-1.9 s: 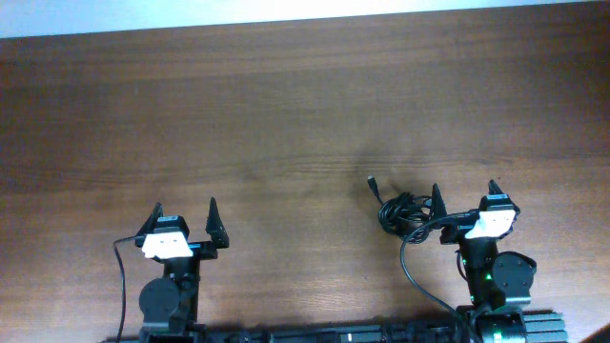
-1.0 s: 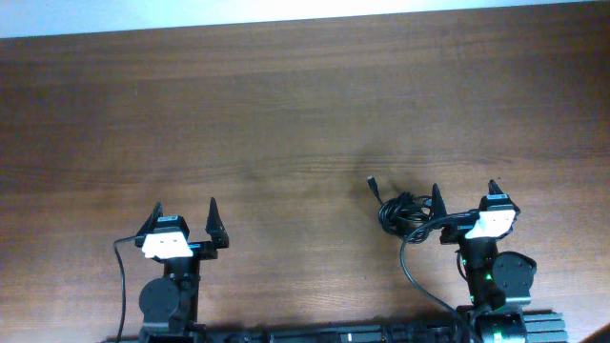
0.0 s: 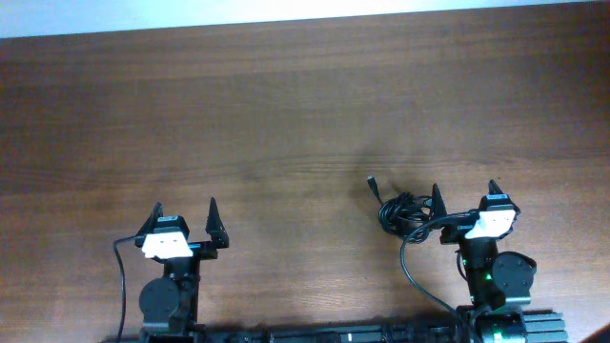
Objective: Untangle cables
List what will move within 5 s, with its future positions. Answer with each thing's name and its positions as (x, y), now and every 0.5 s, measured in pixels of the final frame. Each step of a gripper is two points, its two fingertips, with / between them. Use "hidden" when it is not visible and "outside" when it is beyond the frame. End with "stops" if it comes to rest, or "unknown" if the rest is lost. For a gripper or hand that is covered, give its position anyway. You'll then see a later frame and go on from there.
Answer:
robot's left gripper: (162, 203)/(212, 198) (162, 203)/(212, 198) (162, 203)/(212, 198) (162, 203)/(212, 199) (159, 205)/(210, 200) (155, 202)/(208, 198) (165, 187)/(219, 191) (187, 168)/(237, 182) (227, 160)/(267, 182) (286, 138)/(318, 169) (290, 140)/(321, 170)

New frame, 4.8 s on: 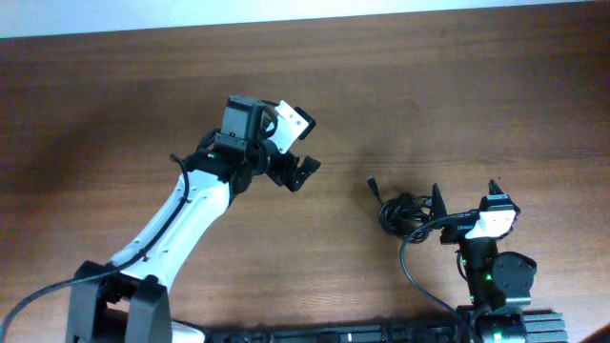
robot's left gripper: (288, 135)/(320, 165) (290, 142)/(321, 172) (280, 161)/(312, 188) (263, 166)/(297, 193) (263, 165)/(297, 192) (263, 165)/(297, 191) (265, 160)/(299, 186) (324, 175)/(347, 208) (374, 199)/(390, 237) (374, 190)/(393, 227) (377, 187)/(394, 225)
robot's right gripper: (437, 186)/(488, 182) (437, 186)/(488, 182) (437, 186)/(488, 182) (435, 191)/(482, 191) (432, 175)/(479, 180) (378, 172)/(403, 180) (418, 191)/(462, 212) (422, 178)/(463, 206) (432, 137)/(460, 176) stops

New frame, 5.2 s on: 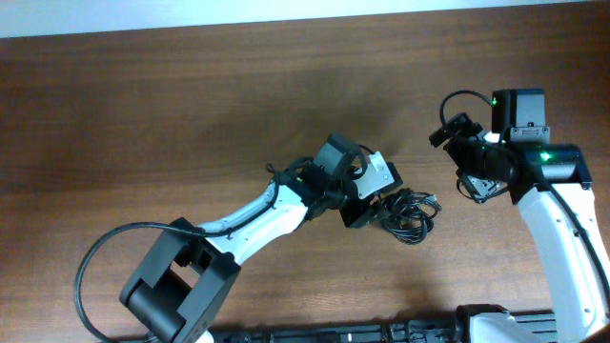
tangled black cable bundle: (407, 213) (412, 214) (416, 215) (414, 214) (407, 209) (372, 172) (365, 164) (372, 175) (362, 160) (328, 140) (329, 144)
robot's left gripper: (382, 196)/(390, 215) (365, 200)/(365, 200) (392, 186)/(392, 232) (401, 178)/(401, 219) (399, 200)/(399, 200) (346, 159)/(346, 160) (342, 149)/(342, 150) (351, 162)/(351, 162) (343, 139)/(344, 139) (303, 126)/(304, 126) (318, 139)/(319, 139)
robot's right gripper: (433, 137)/(461, 176) (433, 143)/(462, 182) (434, 141)/(463, 180) (434, 141)/(464, 179) (434, 139)/(464, 178) (395, 156)/(431, 161) (363, 176)/(384, 158) (367, 187)/(376, 168) (366, 171)/(367, 169) (355, 188)/(364, 170) (350, 186)/(359, 168)

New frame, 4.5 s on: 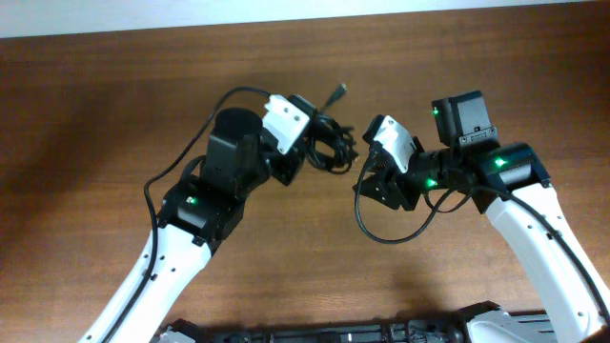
tangled black cable bundle: (328, 140) (329, 144) (330, 147) (332, 151) (330, 150) (295, 122) (306, 125) (331, 144) (336, 150) (317, 154) (314, 140)
robot's left gripper: (303, 126)/(304, 126) (318, 139)/(319, 139) (336, 131)/(336, 132) (318, 120)/(318, 120) (302, 115)/(302, 115) (273, 98)/(273, 98) (288, 100)/(288, 100) (322, 121)/(322, 121) (329, 121)/(329, 121) (280, 126)/(280, 126) (248, 121)/(248, 121)
robot's right gripper: (355, 188)/(364, 170) (350, 186)/(359, 168) (353, 178)/(356, 173) (354, 174)/(354, 173) (355, 172)/(355, 172) (404, 152)/(410, 152) (341, 161)/(369, 146) (341, 159)/(363, 127) (353, 146)/(353, 146) (348, 141)/(348, 141) (358, 136)/(393, 127)

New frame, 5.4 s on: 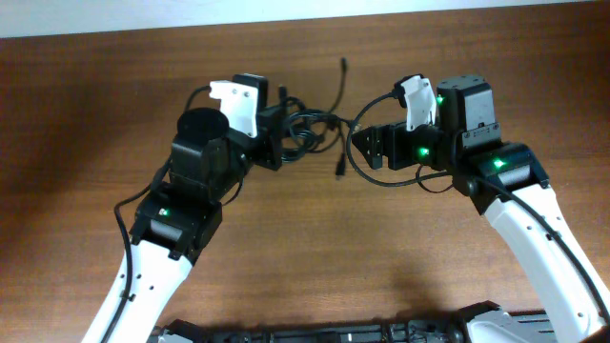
tangled black cable bundle: (312, 128) (335, 139) (305, 136) (294, 139) (315, 116) (347, 120) (341, 114) (331, 105) (321, 112) (336, 115) (335, 116)
robot's left gripper: (283, 109)/(283, 109) (331, 135)/(331, 135) (283, 117)/(283, 117) (274, 118)/(274, 118) (284, 98)/(284, 98) (330, 103)/(330, 103) (335, 103)/(335, 103) (301, 77)/(301, 77) (296, 89)/(296, 89) (303, 88)/(303, 88) (312, 96)/(312, 96)
robot's right gripper: (355, 139)/(391, 129) (365, 145)/(403, 137) (376, 151)/(417, 145) (339, 158)/(363, 135) (328, 174)/(340, 140) (332, 174)/(346, 141) (341, 156)/(341, 156) (356, 178)/(356, 178) (349, 172)/(373, 149) (339, 138)/(368, 135) (348, 136)/(349, 136)

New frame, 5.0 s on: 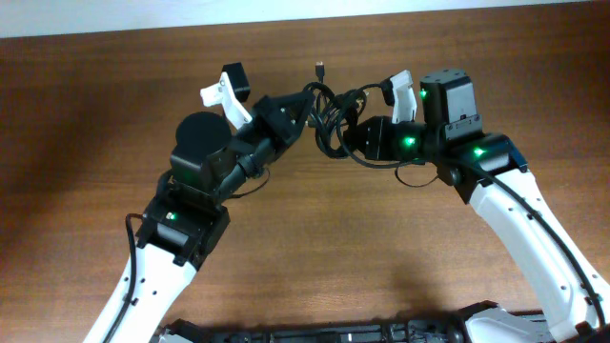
tangled black cable bundle: (335, 116) (338, 106) (335, 107) (331, 119) (325, 120) (318, 103) (311, 86) (314, 91) (323, 115) (317, 115) (302, 94)
robot's left gripper: (312, 96)/(312, 96) (281, 120)/(312, 105) (286, 115)/(322, 110) (290, 106)/(319, 104) (303, 104)/(305, 104) (288, 84)/(290, 84) (279, 68)/(280, 67) (302, 71)/(303, 70) (302, 71)/(303, 70) (293, 69)/(294, 68) (274, 61)/(275, 60)
robot's right gripper: (348, 136)/(349, 136) (354, 134)/(354, 134) (364, 119)/(364, 119) (355, 127)/(355, 127) (351, 130)/(351, 130) (341, 133)/(366, 132) (320, 108)/(330, 124) (328, 107)/(330, 109) (337, 141)/(337, 141) (366, 155)/(377, 156) (323, 128)/(355, 146)

